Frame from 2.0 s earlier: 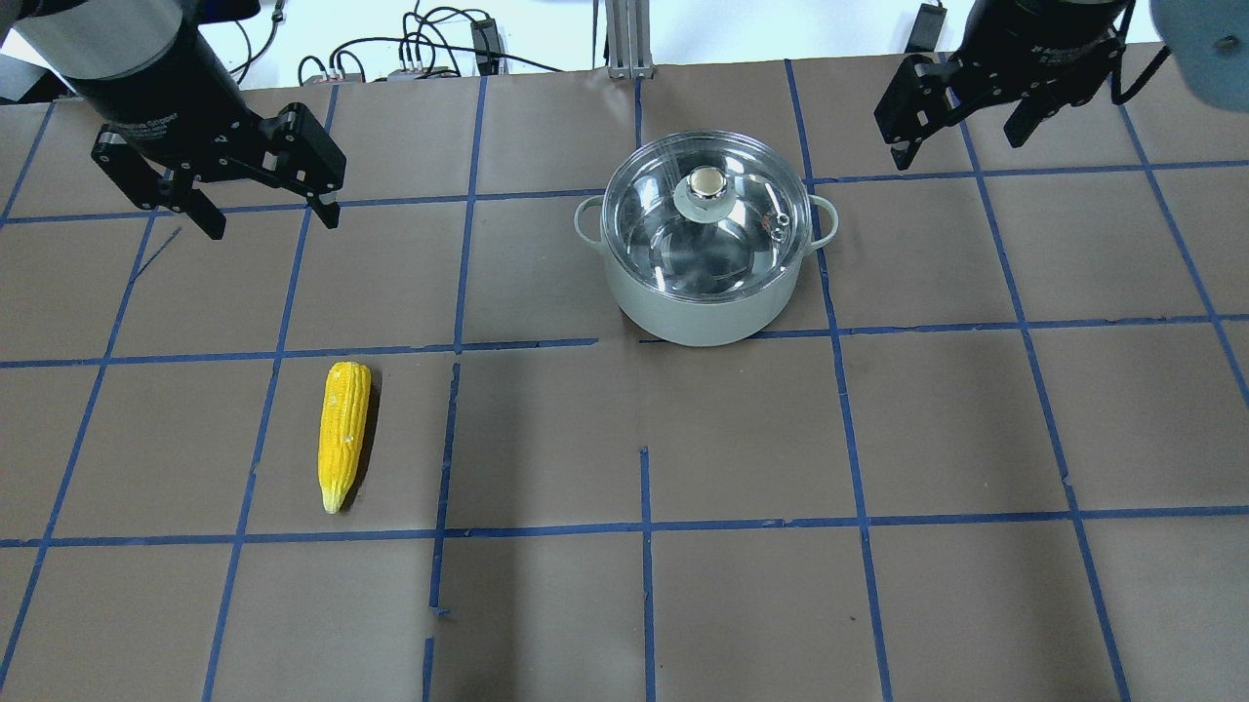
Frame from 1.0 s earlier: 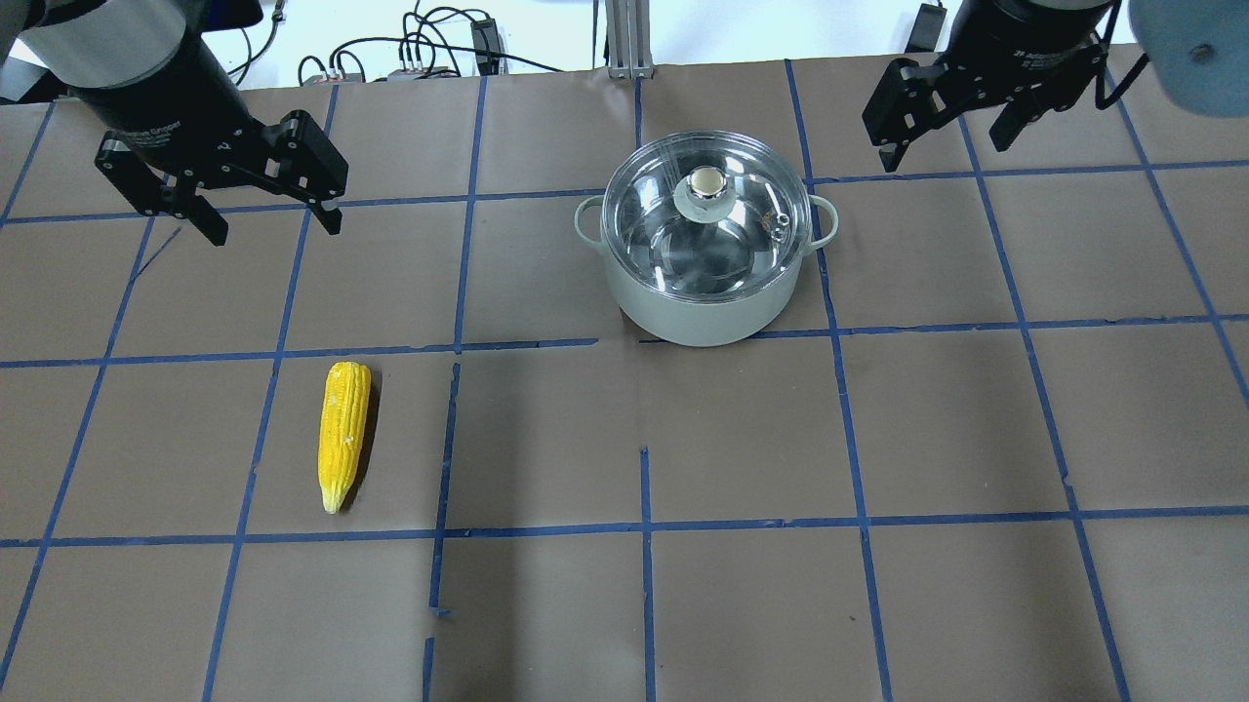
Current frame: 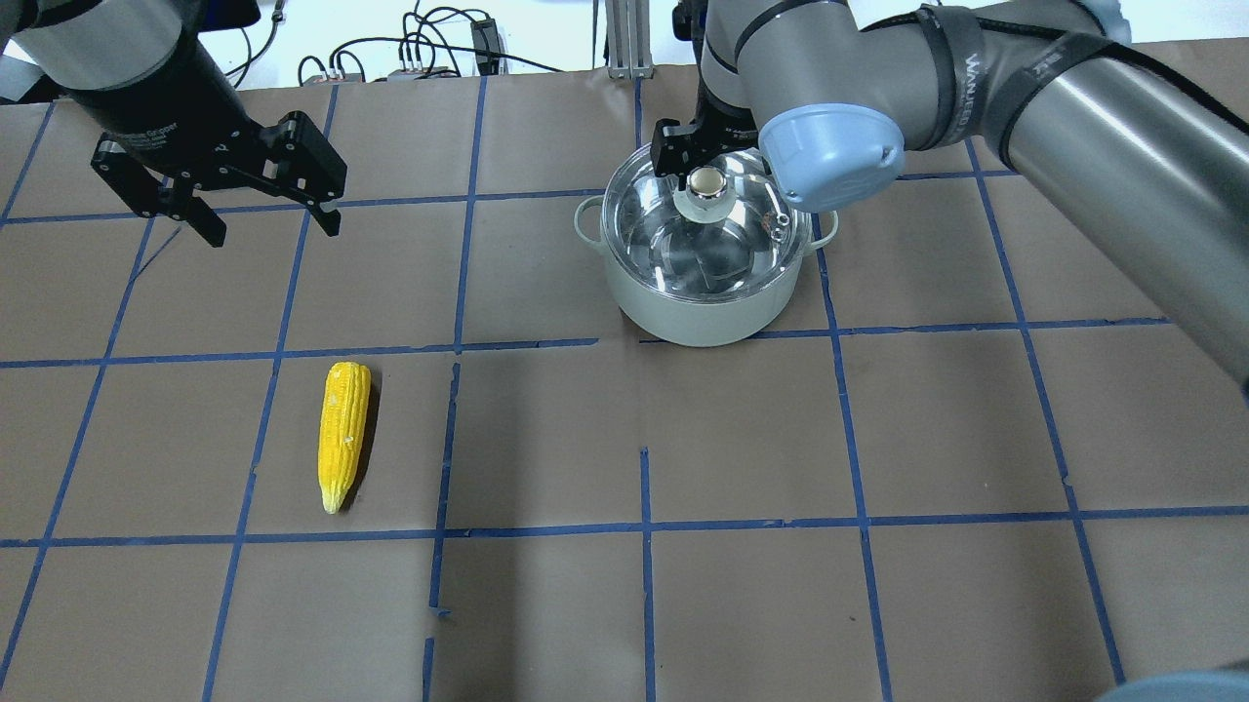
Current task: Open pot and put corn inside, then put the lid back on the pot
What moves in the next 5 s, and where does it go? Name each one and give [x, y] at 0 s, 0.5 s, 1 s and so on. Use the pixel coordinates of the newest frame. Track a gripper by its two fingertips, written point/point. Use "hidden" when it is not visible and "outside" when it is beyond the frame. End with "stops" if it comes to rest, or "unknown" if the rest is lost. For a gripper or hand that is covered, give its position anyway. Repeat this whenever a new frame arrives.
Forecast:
glass pot lid: [706, 215] [706, 215] [706, 215] [706, 215] [713, 206] [720, 195] [757, 160] [941, 94] [1021, 98] [1021, 121] [1018, 132]
robot's left gripper: [226, 237]/[332, 227] [227, 238]/[333, 228] [227, 238]/[333, 228] [226, 237]/[333, 227] [226, 238]/[333, 229] [226, 238]/[332, 229] [226, 240]/[333, 230] [257, 286]/[354, 282] [253, 346]/[333, 343] [291, 380]/[358, 380] [318, 393]/[359, 393]
robot's right gripper: [676, 183]/[754, 171] [665, 190]/[739, 178] [660, 183]/[732, 171] [665, 186]/[729, 174] [679, 189]/[721, 180] [684, 183]/[722, 175] [722, 125]/[765, 115] [912, 58]/[960, 50] [987, 61]/[1036, 58] [984, 84]/[1031, 81] [982, 97]/[1028, 94]

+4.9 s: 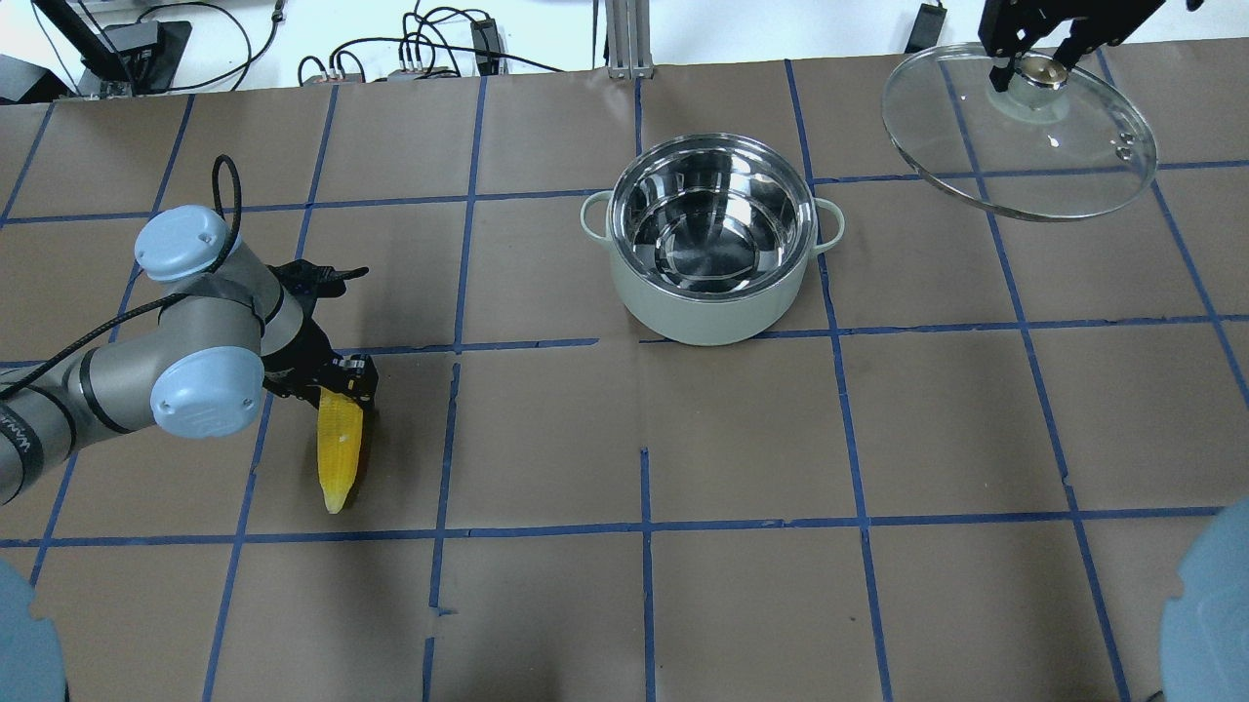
glass pot lid: [1019, 133] [1015, 130] [1003, 128] [988, 127] [984, 138] [1007, 103] [1029, 76] [1037, 68] [983, 91] [959, 101] [985, 88]
yellow corn cob: [343, 435] [351, 415] [435, 313] [530, 210] [653, 162] [677, 181] [696, 217] [718, 234] stops
robot's left gripper: [314, 392]/[361, 392] [324, 380]/[353, 379] [380, 290]/[401, 289] [509, 171]/[531, 167] [627, 120]/[648, 116] [648, 141]/[672, 138] [625, 150]/[696, 146] [529, 120]/[606, 118] [378, 141]/[462, 149] [249, 225]/[347, 226] [247, 234]/[349, 230]
robot's right gripper: [982, 96]/[1028, 93] [981, 94]/[1027, 91] [980, 91]/[1027, 88] [950, 93]/[995, 87] [942, 103]/[988, 96] [965, 71]/[1014, 62] [986, 40]/[1038, 30] [1000, 28]/[1057, 20] [962, 55]/[1014, 48] [920, 66]/[968, 61] [946, 55]/[997, 48]

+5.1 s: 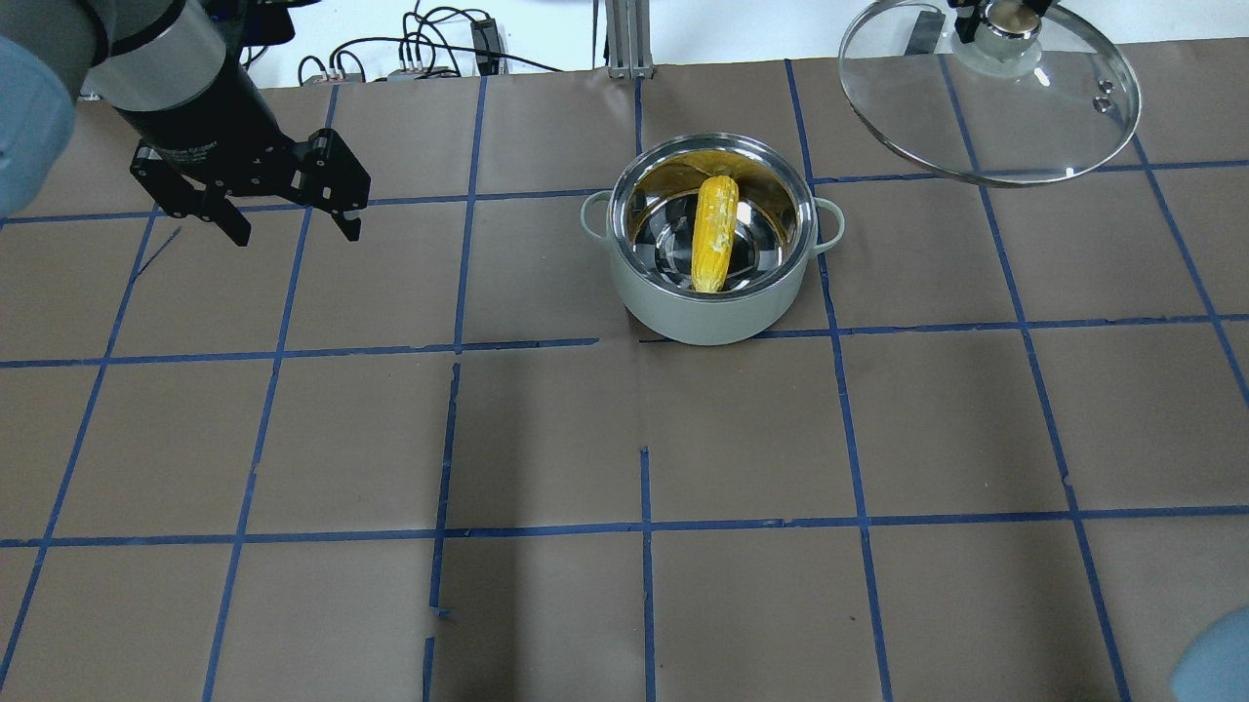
glass pot lid: [989, 86] [943, 94] [815, 153] [755, 185] [738, 184] [721, 184] [712, 186] [712, 191] stops
robot's right gripper: [949, 51]/[1000, 44] [899, 54]/[951, 46] [779, 114]/[826, 107] [720, 152]/[762, 146] [679, 161]/[718, 156] [679, 145]/[718, 140] [685, 158]/[723, 152] stops

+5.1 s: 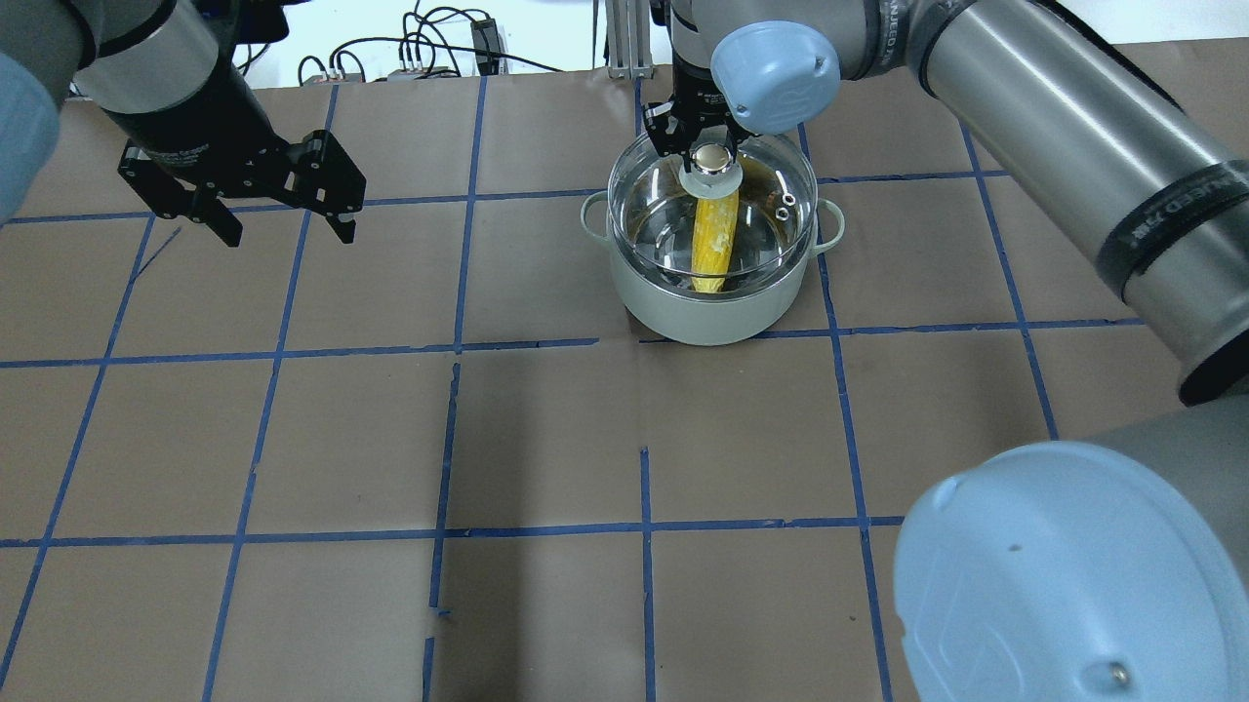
robot's right gripper: [681, 167]/[719, 160] [682, 173]/[720, 166] [684, 175]/[721, 168] [684, 174]/[722, 167] [684, 176]/[722, 169] [683, 178]/[721, 171] [684, 178]/[722, 171] [685, 182]/[723, 175] [684, 183]/[722, 177] [668, 175]/[740, 162] [702, 114]/[785, 102]

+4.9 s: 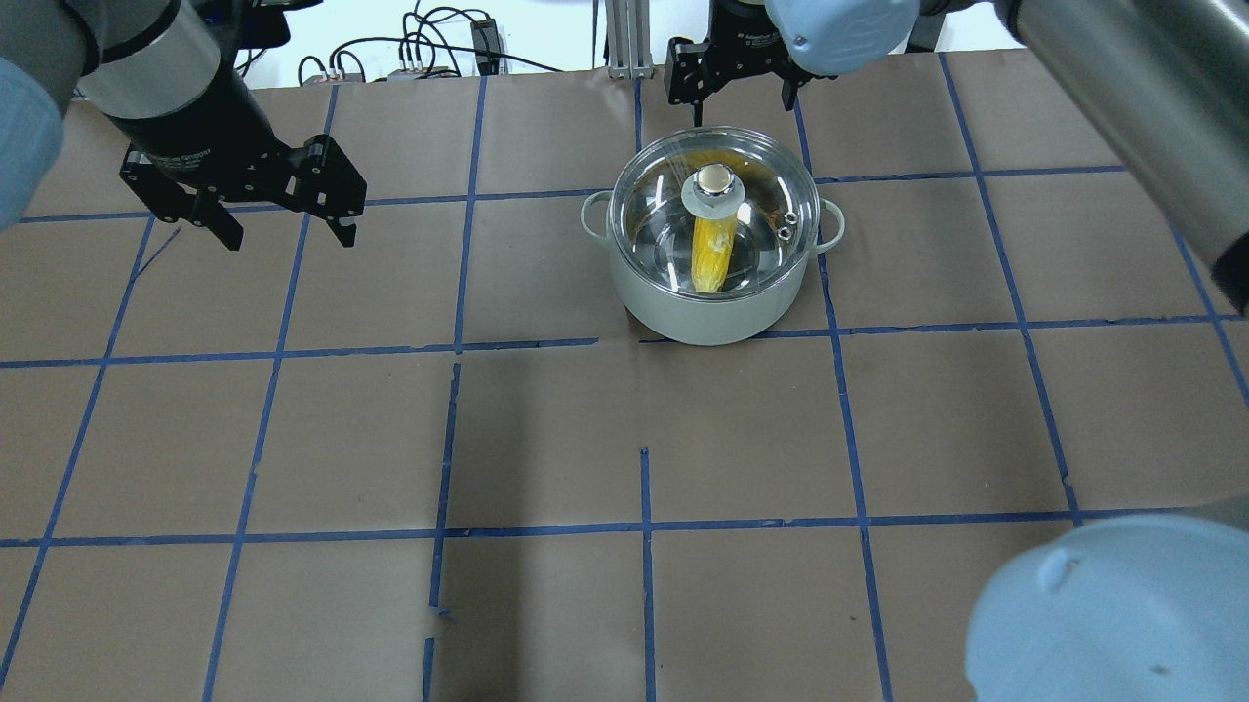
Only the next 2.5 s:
robot's right gripper: [693, 125]/[774, 113] [762, 94]/[851, 81] [821, 101]/[916, 87] [841, 194]/[942, 179] [838, 242]/[938, 227] [834, 237]/[931, 222]

